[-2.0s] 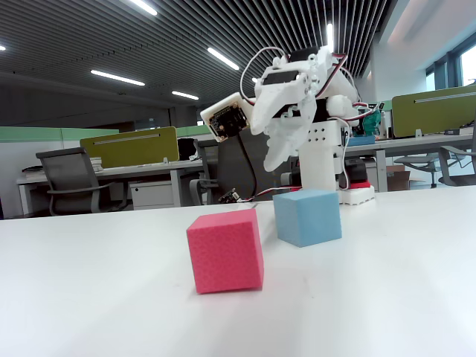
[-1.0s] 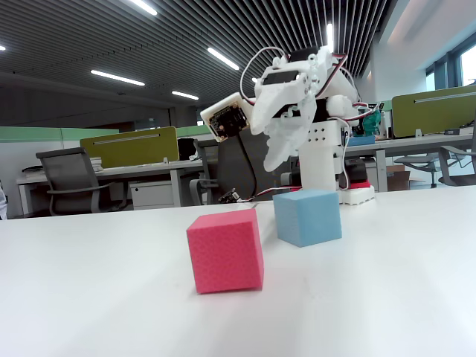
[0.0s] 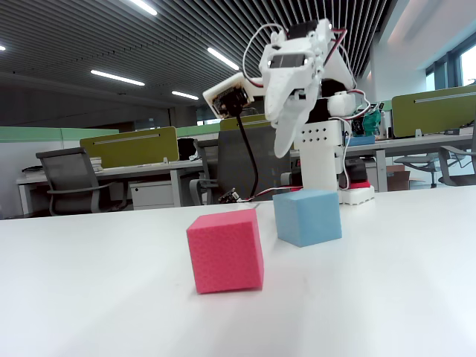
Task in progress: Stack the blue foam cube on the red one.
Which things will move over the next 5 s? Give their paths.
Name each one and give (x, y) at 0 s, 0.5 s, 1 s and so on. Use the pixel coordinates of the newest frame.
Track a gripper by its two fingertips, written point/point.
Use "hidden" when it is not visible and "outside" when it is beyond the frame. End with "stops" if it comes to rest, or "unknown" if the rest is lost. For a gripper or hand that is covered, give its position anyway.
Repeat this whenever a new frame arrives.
blue foam cube: (307, 217) (307, 217) (307, 217) (307, 217) (308, 218) (304, 207) (274, 149) (245, 92) (225, 83) (221, 147) (215, 187)
white robot gripper: (270, 120)/(279, 156) (291, 121)/(269, 136) (310, 147)/(271, 165) (323, 184)/(284, 190) (324, 204)/(291, 205) (316, 199)/(291, 199) (278, 134)/(273, 144) (239, 69)/(254, 89) (213, 60)/(241, 79) (206, 135)/(236, 135) (196, 181)/(230, 168)

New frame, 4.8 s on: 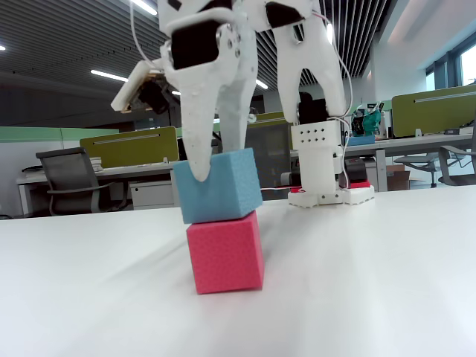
blue foam cube: (218, 186) (211, 187) (209, 188) (211, 187) (215, 187) (216, 187) stops
white robot gripper: (201, 180)/(233, 168) (188, 182)/(227, 169) (178, 168)/(224, 164) (176, 126)/(227, 144) (195, 53)/(233, 91) (217, 59)/(236, 90) (236, 122)/(249, 143) (240, 149)/(253, 167) (241, 153)/(254, 171) (245, 152)/(257, 172) (253, 150)/(264, 171)

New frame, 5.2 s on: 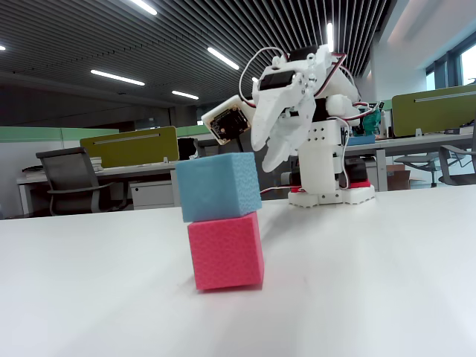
white robot gripper: (256, 150)/(266, 170) (253, 143)/(266, 171) (251, 138)/(266, 171) stops

